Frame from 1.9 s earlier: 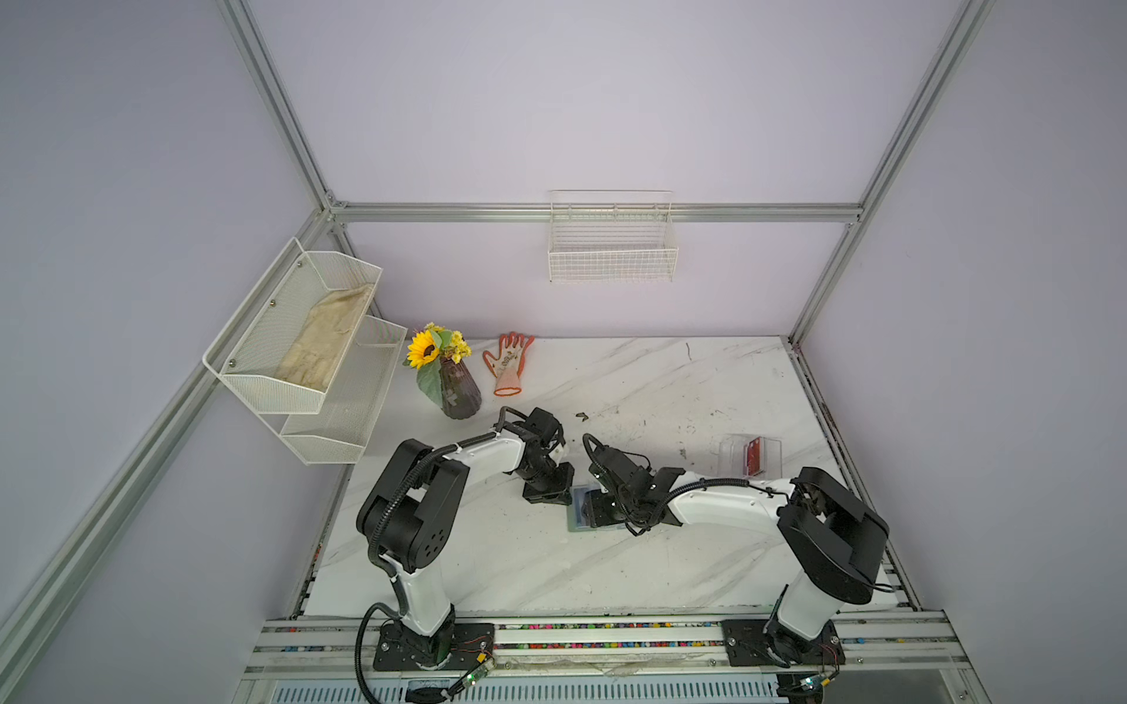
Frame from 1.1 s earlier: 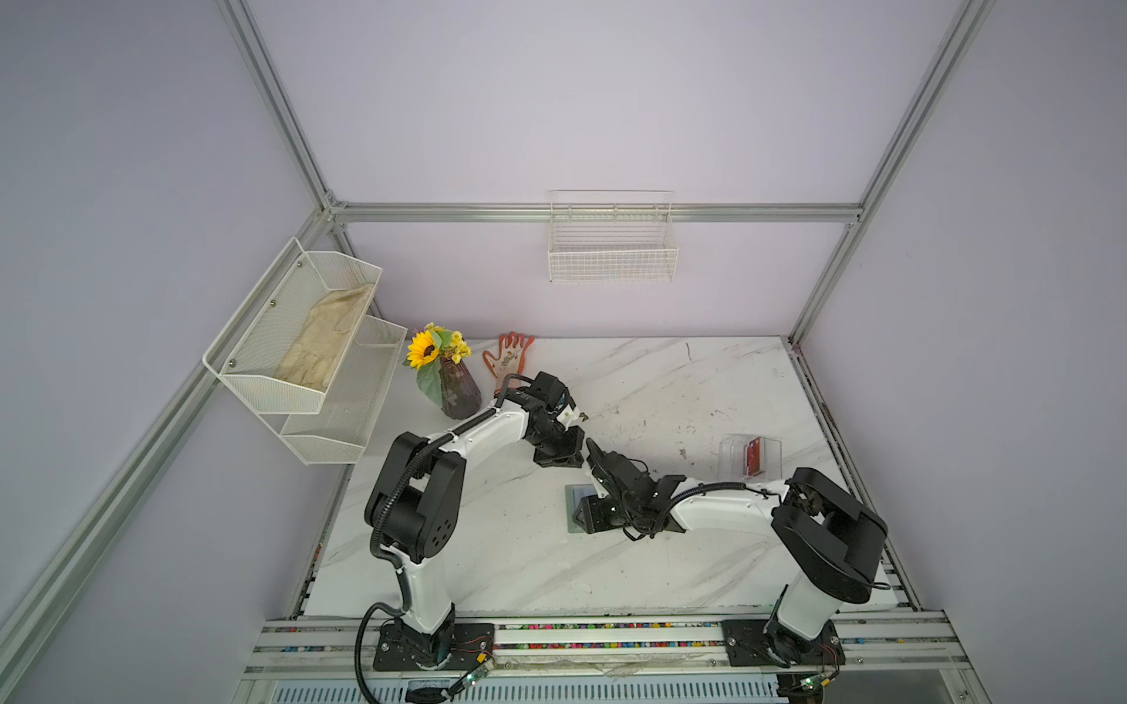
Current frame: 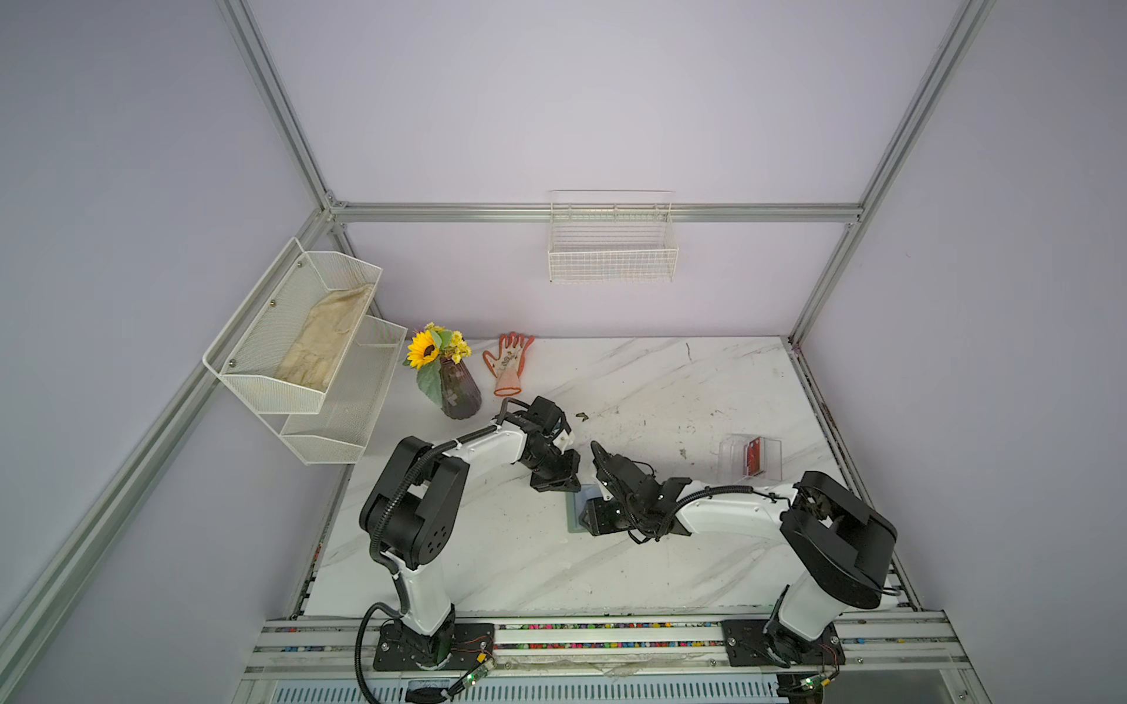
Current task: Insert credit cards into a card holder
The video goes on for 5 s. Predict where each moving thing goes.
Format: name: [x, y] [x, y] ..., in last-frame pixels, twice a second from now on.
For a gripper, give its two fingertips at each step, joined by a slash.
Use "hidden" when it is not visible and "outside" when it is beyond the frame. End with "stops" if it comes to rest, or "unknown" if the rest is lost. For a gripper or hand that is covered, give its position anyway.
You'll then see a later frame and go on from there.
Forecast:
red credit card: [754, 456] [754, 456] [754, 456] [754, 456] hidden hidden [752, 459] [752, 461] [750, 454] [735, 449] [720, 444]
clear plastic card box: [750, 458] [750, 458] [750, 458] [750, 458] hidden hidden [750, 465] [750, 465] [752, 463] [733, 456] [715, 448]
robot's right gripper: [580, 521]/[595, 519] [580, 521]/[595, 519] [592, 518]/[607, 517] [635, 491]/[652, 493] [721, 445]/[740, 455] [758, 446]/[780, 452] [750, 459]/[772, 463] [752, 457]/[774, 460] [751, 454]/[761, 455] [745, 451]/[753, 452] [710, 442]/[717, 441]

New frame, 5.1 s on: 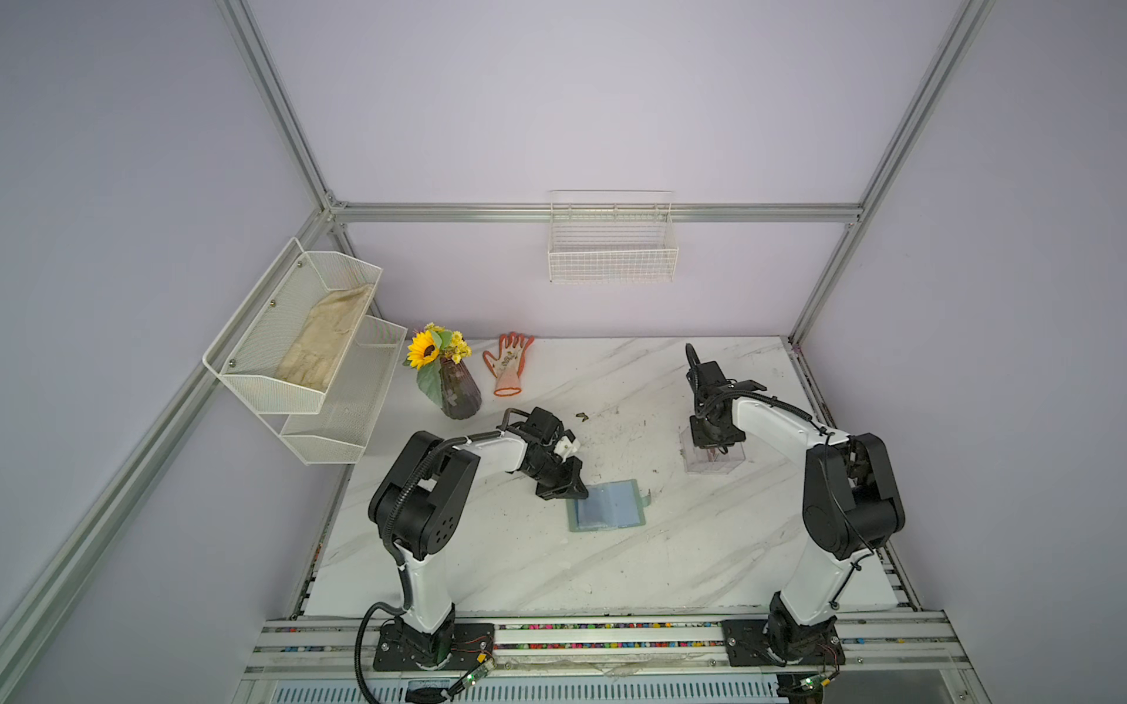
robot's right gripper: [707, 442]/[715, 441] [707, 441]/[719, 440] [707, 443]/[725, 441] [711, 434]/[730, 431] [716, 439]/[735, 436] [720, 445]/[736, 442] [725, 442]/[734, 441] [724, 442]/[732, 441] [723, 444]/[734, 442] [727, 448]/[742, 445] [730, 450]/[747, 446]

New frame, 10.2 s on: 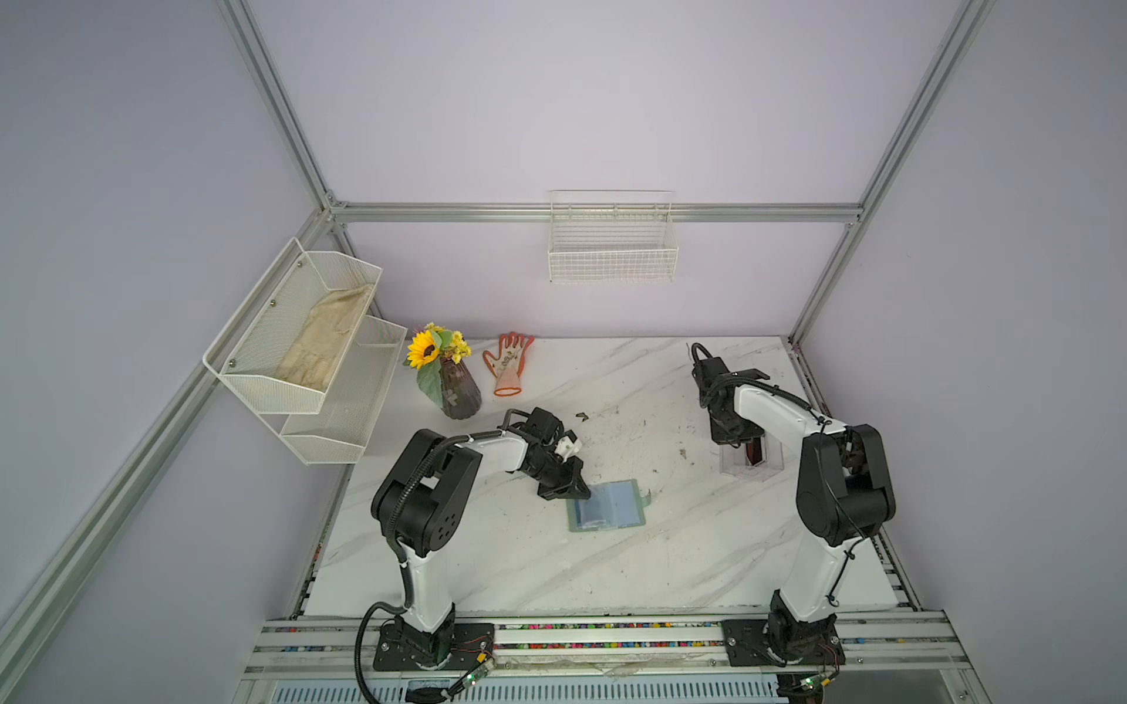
red credit card: [748, 451] [747, 449] [700, 421] [634, 470] [616, 495] stops
robot's left gripper: [588, 498]/[588, 498] [588, 497]/[588, 497] [581, 490]/[581, 490] [567, 498]/[567, 498] [565, 508]/[565, 508] stops
robot's right gripper: [746, 436]/[746, 436] [748, 440]/[748, 440] [709, 408]/[709, 408] [632, 469]/[632, 469] [617, 489]/[617, 489] [614, 492]/[614, 492] [617, 495]/[617, 495] [622, 490]/[622, 490] [620, 496]/[620, 496] stops

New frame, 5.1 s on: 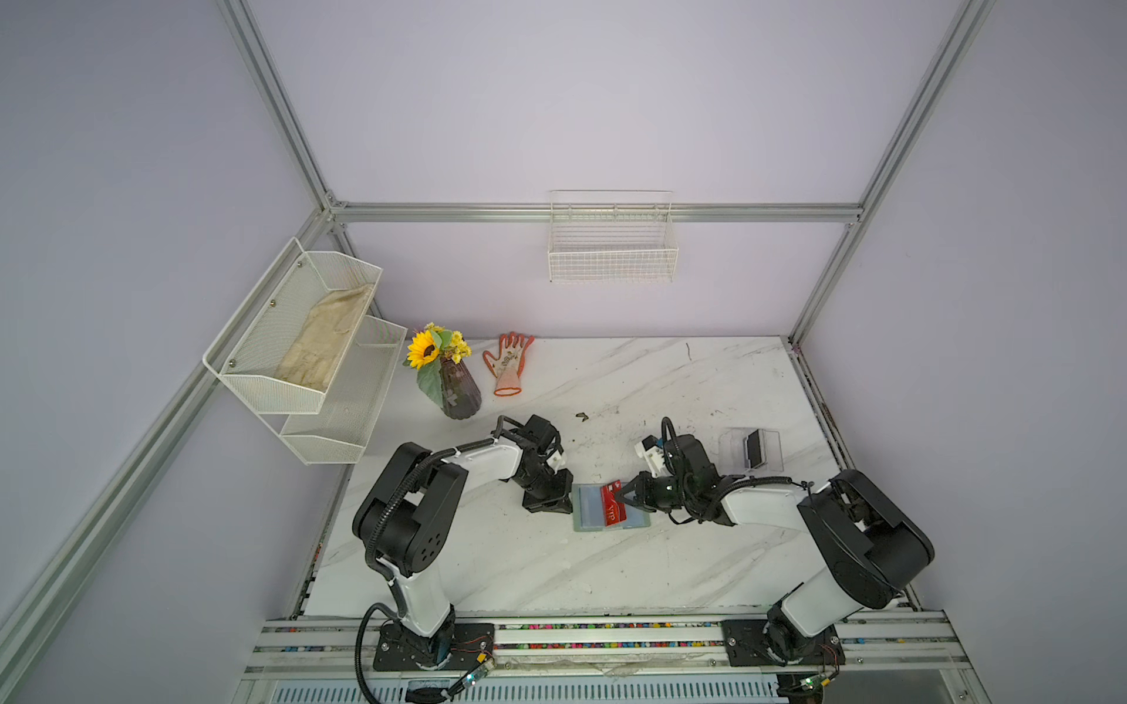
robot's right gripper: [616, 497]/[616, 497] [618, 496]/[618, 496] [615, 497]/[615, 497] [610, 501]/[616, 503] [610, 493]/[620, 495] [623, 497]/[626, 497] [609, 499]/[611, 499] [606, 501]/[609, 501] [625, 483]/[633, 483] [651, 493]/[659, 493] [658, 495]/[666, 495]

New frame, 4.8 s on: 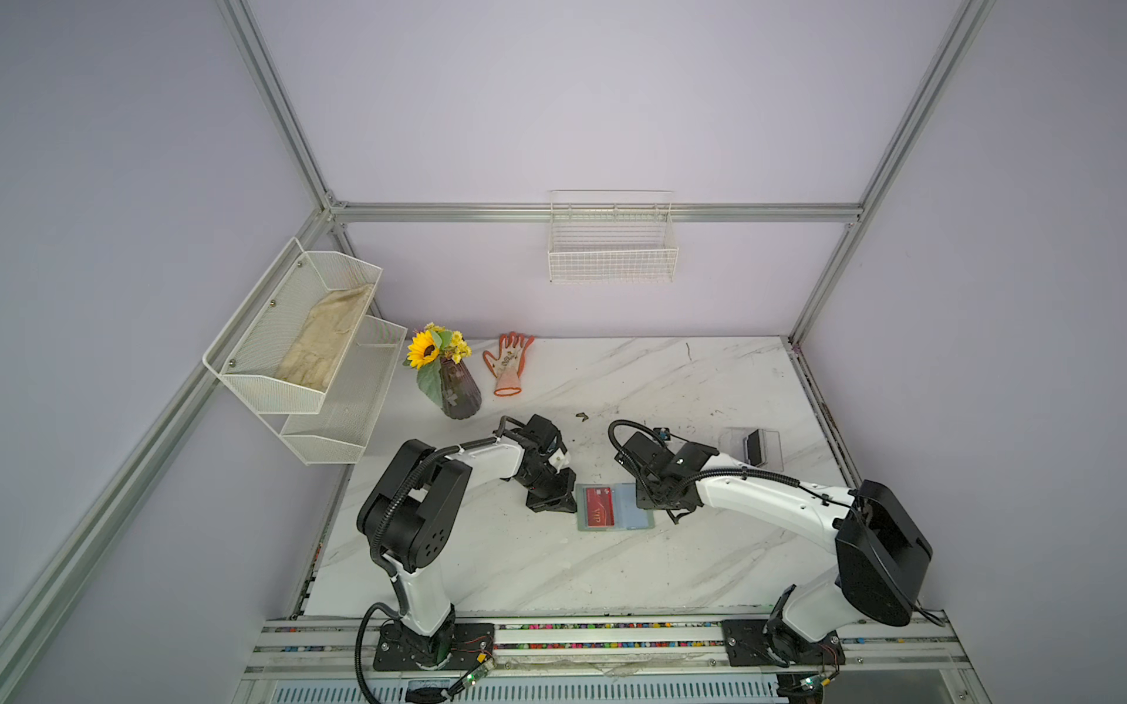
robot's left gripper: [576, 510]/[576, 510] [576, 510]/[576, 510] [576, 510]/[578, 509] [575, 509]/[588, 505] [574, 508]/[587, 504] [581, 509]/[593, 505] [590, 507]/[597, 505] [590, 507]/[590, 507] [588, 486]/[589, 486] [613, 482]/[614, 482] [636, 491]/[641, 491]
robot's right gripper: [655, 493]/[663, 493] [661, 496]/[668, 496] [664, 498]/[664, 498] [665, 504]/[665, 504] [666, 504]/[666, 504] [667, 505]/[667, 505] [668, 506]/[668, 506] [665, 502]/[665, 502] [649, 499]/[649, 499] stops

